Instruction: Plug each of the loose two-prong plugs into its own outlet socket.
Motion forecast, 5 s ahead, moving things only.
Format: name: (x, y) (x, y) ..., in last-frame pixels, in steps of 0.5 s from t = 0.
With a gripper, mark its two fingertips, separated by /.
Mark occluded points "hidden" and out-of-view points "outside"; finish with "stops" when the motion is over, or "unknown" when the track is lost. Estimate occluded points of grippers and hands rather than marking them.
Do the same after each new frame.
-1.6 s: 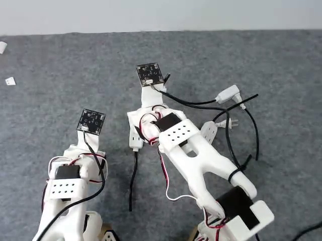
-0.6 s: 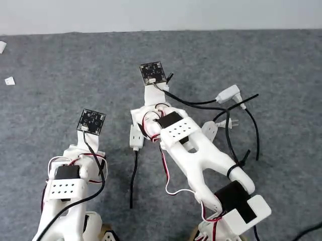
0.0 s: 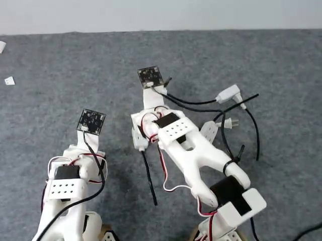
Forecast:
white outlet socket with black cord: (139, 139) (139, 146) (138, 152) (136, 153) (145, 149) hidden hidden hidden hidden (315, 186) (315, 186)
white two-prong plug with black cord: (149, 129) (141, 134) (134, 140) (135, 142) (143, 136) hidden hidden hidden hidden hidden hidden
left gripper: (92, 162)/(99, 163) (86, 162)/(93, 162) (80, 162)/(88, 162) (68, 161)/(75, 160) (67, 161)/(74, 160) (70, 160)/(77, 159) (72, 159)/(80, 159) (75, 158)/(83, 159) (77, 158)/(85, 159) stops
right gripper: (144, 134)/(152, 132) (139, 141)/(147, 137) (134, 148)/(141, 143) (131, 153)/(138, 147) (140, 145)/(147, 140) outside outside outside outside (211, 128)/(228, 134) (203, 128)/(217, 134)

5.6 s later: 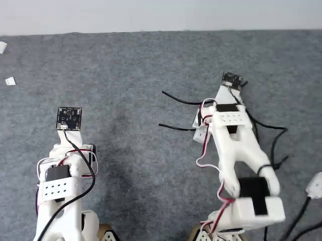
white outlet socket with black cord: (203, 132) (178, 145) (153, 159) (154, 156) (154, 155) (155, 156) (155, 156) (155, 156) (153, 157) (152, 158) (154, 154)
left gripper: (78, 158)/(87, 159) (78, 158)/(87, 159) (78, 158)/(87, 159) (78, 158)/(87, 159) (85, 158)/(96, 158) (108, 157)/(121, 156) (131, 155)/(145, 153) (146, 155)/(162, 152) (145, 156)/(161, 155) (144, 158)/(160, 157) (146, 156)/(162, 157)
right gripper: (200, 125)/(213, 130) (173, 141)/(187, 141) (146, 157)/(160, 153) (144, 154)/(162, 150) (159, 138)/(176, 134) (182, 133)/(199, 132) (205, 129)/(221, 130) (221, 125)/(236, 128) stops

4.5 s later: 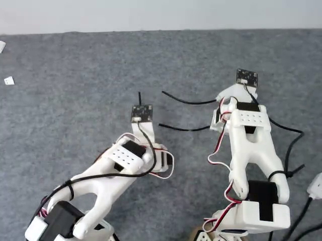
white outlet socket with black cord: (152, 158) (154, 154) (156, 151) stops
left gripper: (144, 158)/(160, 157) (146, 156)/(162, 157) (148, 155)/(163, 158) (145, 156)/(162, 159) (132, 158)/(154, 163) (120, 155)/(148, 160) stops
right gripper: (221, 125)/(236, 128) (220, 125)/(236, 128) (218, 126)/(233, 127) (211, 129)/(224, 124) (217, 132)/(220, 117) (220, 129)/(222, 115) (224, 125)/(226, 113) (223, 123)/(224, 114) (222, 123)/(224, 115) (222, 122)/(225, 117) (221, 121)/(228, 118)

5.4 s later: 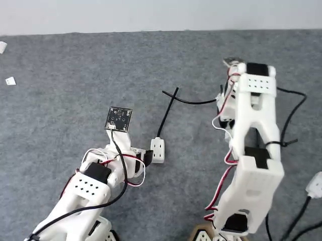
white two-prong plug with black cord: (229, 137) (229, 144) (229, 149) (229, 149) (229, 149) (228, 149) (228, 149) (228, 148) (225, 139) (186, 140) (171, 142)
left gripper: (119, 156)/(148, 161) (119, 156)/(148, 161) (119, 156)/(148, 161) (119, 156)/(148, 161) (119, 156)/(148, 161) (119, 156)/(148, 161) (119, 156)/(148, 161) (119, 156)/(148, 161) (117, 155)/(137, 157) (120, 153)/(132, 155) (125, 152)/(134, 156)
right gripper: (223, 127)/(232, 125) (222, 135)/(231, 134) (222, 143)/(231, 142) (223, 147)/(233, 144) (222, 146)/(232, 142) (221, 145)/(231, 140) (221, 144)/(230, 139) (222, 143)/(230, 139) (219, 136)/(228, 132) (181, 141)/(190, 136) (167, 144)/(175, 138)

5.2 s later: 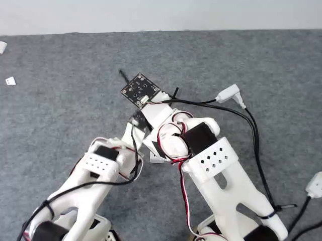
white outlet socket with black cord: (157, 150) (157, 150) (157, 150) (157, 150) (158, 150) (158, 152) (155, 153) (152, 154) (147, 143) (141, 124) (139, 120)
white two-prong plug with black cord: (165, 143) (165, 142) (164, 142) (162, 144) (161, 144) (160, 145) (157, 147) (155, 148) (151, 138) (145, 120) (144, 115)
left gripper: (127, 152)/(135, 156) (127, 150)/(135, 153) (110, 138)/(118, 139) (103, 135)/(111, 136) (103, 135)/(111, 136) (102, 135)/(109, 135) (92, 133)/(100, 133) (82, 131)/(90, 130) (78, 130)/(87, 129) stops
right gripper: (161, 146)/(169, 139) (160, 143)/(170, 138) (160, 143)/(169, 139) (157, 145)/(166, 141) (157, 145)/(166, 141) (156, 146)/(164, 142) (153, 149)/(162, 144) (151, 152)/(159, 145) (153, 148)/(164, 141) (159, 141)/(174, 134) (152, 133)/(162, 123)

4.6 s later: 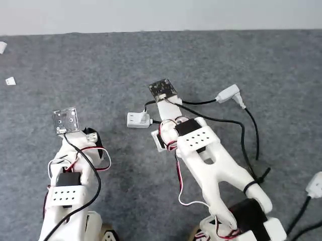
white outlet socket with black cord: (139, 120) (139, 120) (139, 123) (151, 119) (197, 98) hidden hidden hidden hidden (305, 170) (305, 170)
white two-prong plug with black cord: (144, 116) (144, 115) (141, 115) (150, 110) (196, 88) hidden hidden hidden hidden (312, 167) (312, 167)
left gripper: (78, 130)/(87, 129) (78, 130)/(86, 129) (78, 130)/(86, 129) (78, 130)/(87, 129) (78, 130)/(87, 129) (78, 130)/(87, 129) (86, 130)/(97, 129) (92, 129)/(105, 130) (80, 134)/(88, 133) (69, 144)/(77, 143) (70, 156)/(78, 155)
right gripper: (160, 139)/(176, 133) (150, 132)/(159, 120) (143, 126)/(148, 116) (147, 116)/(151, 108) (206, 97)/(214, 94) (272, 116)/(280, 118) (297, 143)/(303, 149) outside (281, 170)/(290, 176) (241, 174)/(250, 176) (232, 179)/(241, 180)

